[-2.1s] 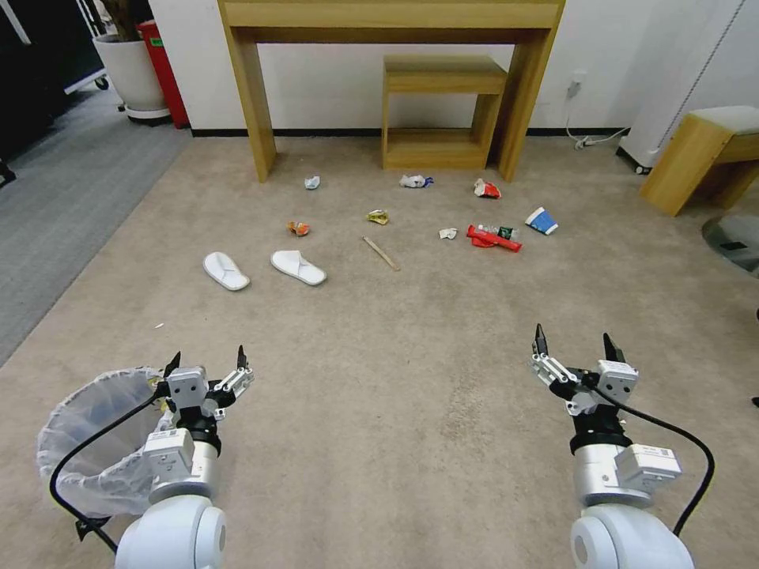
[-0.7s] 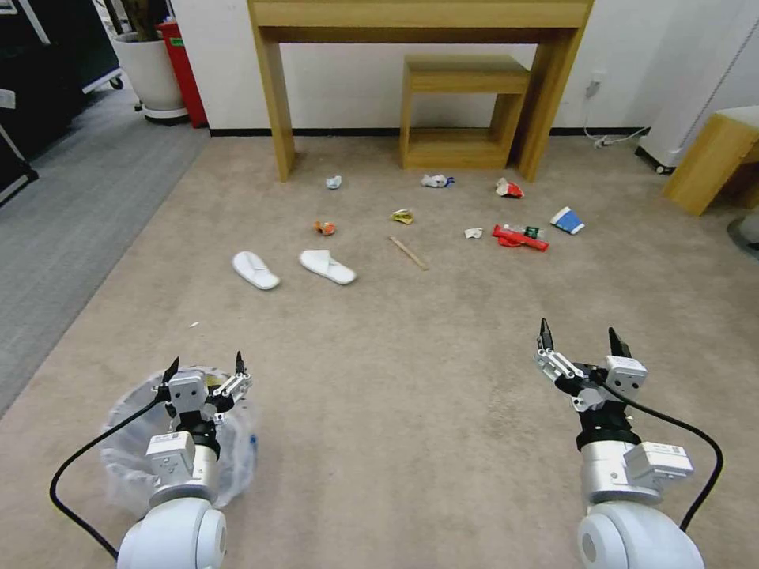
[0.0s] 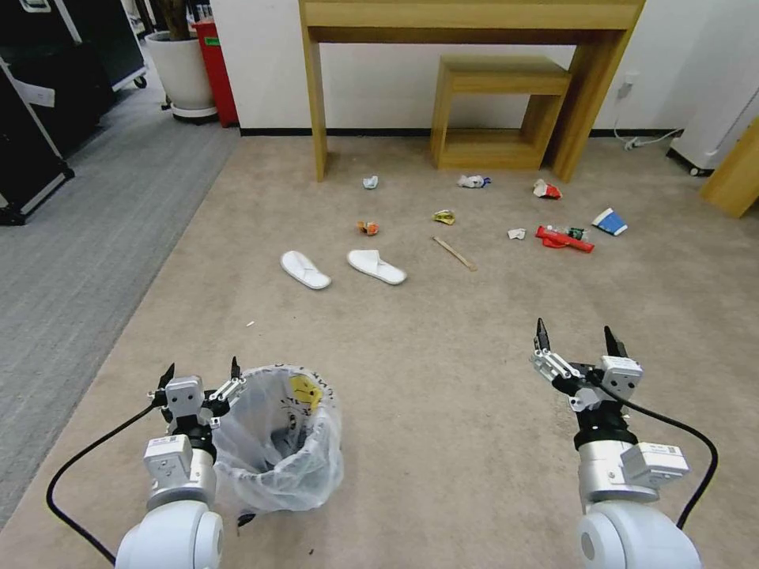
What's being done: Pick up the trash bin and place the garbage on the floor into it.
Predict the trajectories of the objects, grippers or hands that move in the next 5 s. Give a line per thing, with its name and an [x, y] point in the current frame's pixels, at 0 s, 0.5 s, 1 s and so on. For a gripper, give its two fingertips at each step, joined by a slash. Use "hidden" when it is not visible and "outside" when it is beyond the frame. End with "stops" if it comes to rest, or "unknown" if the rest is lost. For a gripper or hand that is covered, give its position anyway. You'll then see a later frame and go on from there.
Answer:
trash bin with plastic liner: [276, 439] [273, 439] [273, 439] [273, 439] [274, 440] [275, 443] [276, 446] [272, 446] [269, 443] [267, 428] [270, 424]
robot's left gripper: [175, 371]/[238, 362] [192, 380]/[251, 374] [188, 412]/[244, 409] [188, 428]/[241, 425] [191, 433]/[238, 431] [208, 433]/[231, 432] [220, 434]/[224, 434] [219, 427]/[220, 427] [216, 405]/[216, 405] stops
robot's right gripper: [606, 331]/[539, 323] [606, 333]/[540, 325] [608, 335]/[542, 327] [608, 337]/[542, 328] [607, 339]/[542, 330] [605, 337]/[541, 328] [605, 338]/[540, 330] [606, 342]/[542, 333] [609, 345]/[543, 336] [615, 349]/[549, 340] [615, 348]/[550, 339]

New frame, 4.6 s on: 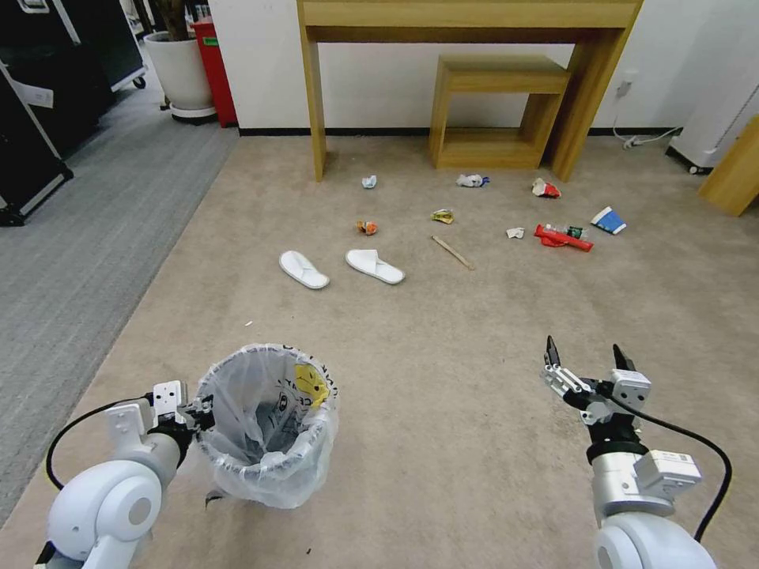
white slipper: [375, 267] [375, 267] [375, 267] [375, 268] [375, 274] [374, 288] [375, 302] [376, 317] [375, 339] [375, 361] [376, 378]
white slipper: [304, 270] [304, 270] [304, 270] [303, 272] [302, 278] [298, 292] [296, 306] [293, 322] [288, 344] [283, 366] hidden

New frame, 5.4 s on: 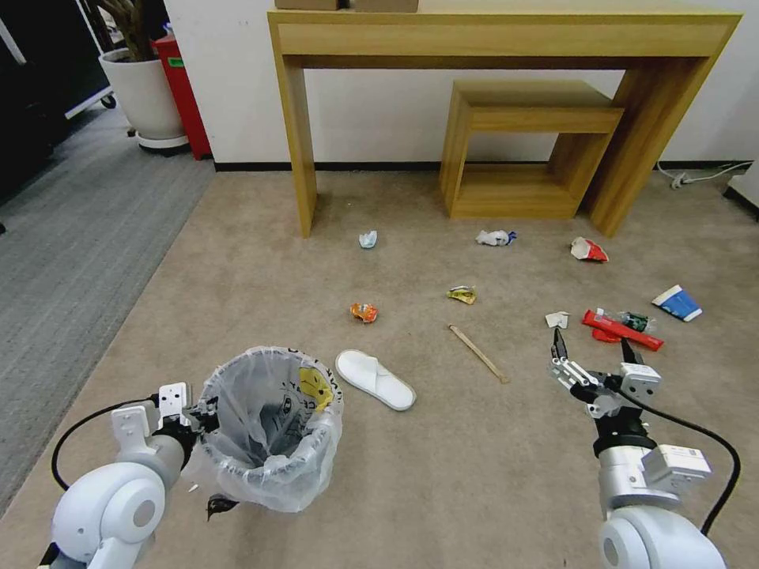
white slipper: [376, 379] [387, 379] [442, 378] [452, 378] [452, 378] [453, 380] [454, 389] [457, 406] [461, 422] stops
white slipper: hidden hidden [349, 384] [358, 384] [358, 384] [358, 386] [358, 396] [358, 413] [357, 430] stops
robot's right gripper: [623, 341]/[557, 332] [621, 343]/[555, 334] [619, 341]/[553, 333] [620, 340]/[554, 331] [618, 341]/[553, 333] [613, 341]/[549, 334] [612, 340]/[547, 334] [612, 339]/[547, 333] [607, 338]/[544, 332] [574, 345]/[520, 341] [541, 376]/[501, 373]

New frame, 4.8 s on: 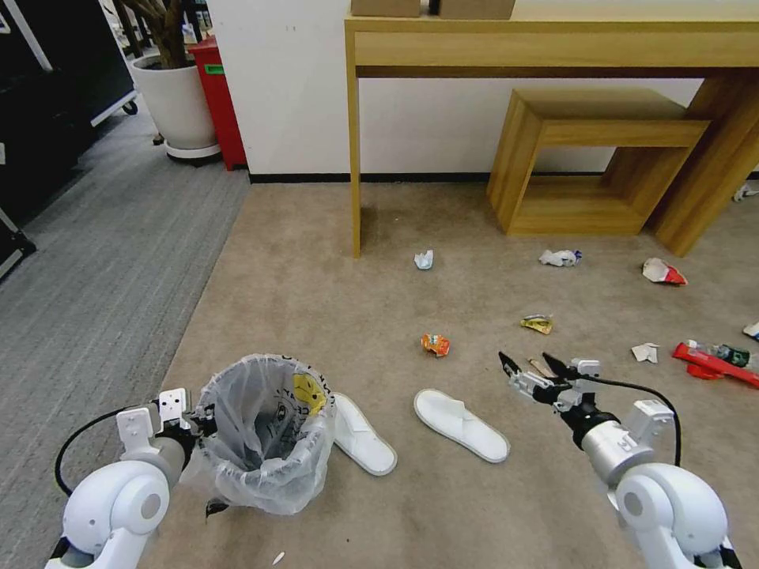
trash bin with plastic liner: [263, 434] [261, 436] [261, 439] [259, 442] [258, 441] [258, 440] [258, 440] [258, 439] [267, 439] [277, 439] [285, 439]
white slipper: [461, 426] [461, 426] [461, 426] [461, 426] [461, 426] [461, 426] [461, 425] [460, 423] [434, 386] [402, 341] [361, 317]
robot's left gripper: [212, 408]/[213, 408] [209, 412]/[209, 411] [210, 415]/[210, 415] [208, 421]/[209, 420] [207, 422]/[208, 421] [202, 422]/[203, 421] [206, 418]/[207, 418] [207, 419]/[208, 419] [211, 418]/[212, 418] [221, 414]/[222, 414] [231, 411]/[232, 411]
robot's right gripper: [545, 357]/[501, 356] [548, 398]/[509, 392] [535, 414]/[499, 411] [523, 400]/[490, 405] [485, 407]/[455, 414] [463, 402]/[441, 408] [455, 406]/[449, 408] [455, 405]/[455, 405] [473, 350]/[473, 350] [427, 298]/[427, 298] [378, 300]/[378, 300]

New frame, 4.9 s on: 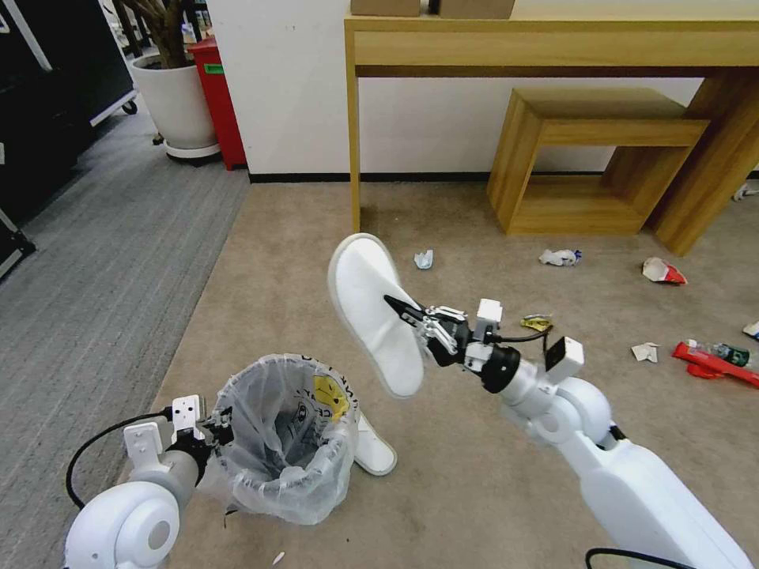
trash bin with plastic liner: [285, 439] [288, 442] [286, 447] [283, 444] [277, 444] [267, 448] [258, 451] [238, 461] stops
white slipper: [376, 314] [300, 328] [240, 352] [246, 379] [247, 402] [247, 422] [246, 442] [228, 455] stops
robot's left gripper: [230, 411]/[231, 411] [233, 411]/[234, 411] [228, 417]/[229, 417] [225, 416]/[226, 415] [222, 414]/[223, 414] [219, 417]/[220, 417] [204, 426]/[205, 426] [178, 441]/[179, 441] stops
robot's right gripper: [384, 300]/[384, 300] [331, 311]/[330, 311] [250, 341]/[250, 341] [251, 375]/[251, 375] [264, 367]/[257, 385] [325, 311]/[303, 348] [415, 285]/[390, 321] [459, 282]/[430, 310] [442, 342]/[411, 360] [407, 396]/[373, 414] [376, 410]/[340, 427]

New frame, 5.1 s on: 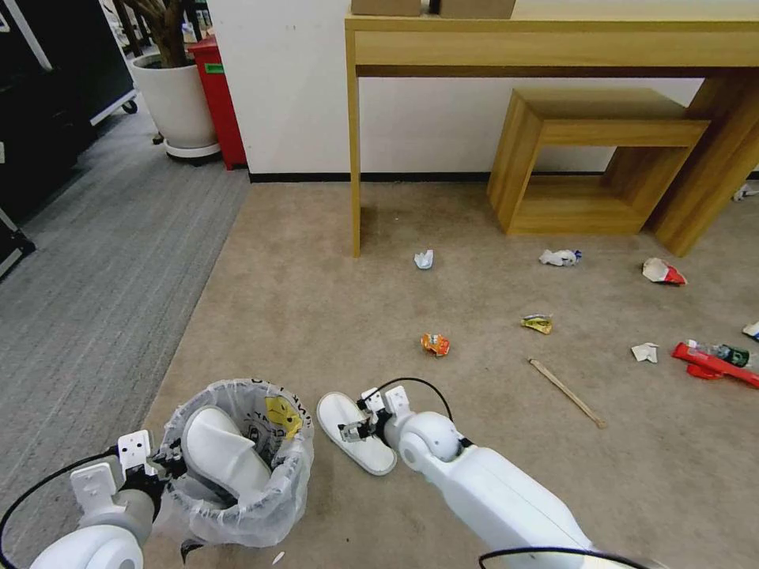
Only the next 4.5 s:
trash bin with plastic liner: [237, 462] [237, 456] [240, 453] [241, 451] [243, 450] [244, 450] [249, 452] [259, 452] [262, 449] [255, 448]
white slipper: [228, 456] [226, 450] [230, 447] [233, 445] [234, 445] [235, 445] [240, 447] [250, 445] [253, 442] [246, 445]
white slipper: [357, 434] [357, 434] [357, 434] [355, 434] [362, 417] [374, 388] [372, 331] [323, 303] [241, 331] [231, 376]
robot's left gripper: [178, 443]/[179, 442] [177, 438]/[178, 437] [180, 436]/[181, 435] [181, 433]/[182, 433] [182, 431]/[183, 431] [182, 431]/[183, 431] [191, 432]/[192, 432] [201, 431]/[202, 431] [202, 429]/[203, 429] [194, 429]/[195, 429]
robot's right gripper: [374, 407]/[338, 425] [372, 416]/[339, 435] [358, 425]/[334, 441] [352, 421]/[330, 437] [343, 425]/[339, 428] [350, 396]/[350, 396] [371, 324]/[371, 324] [325, 305]/[325, 305] [246, 335]/[246, 335] [220, 386]/[220, 386]

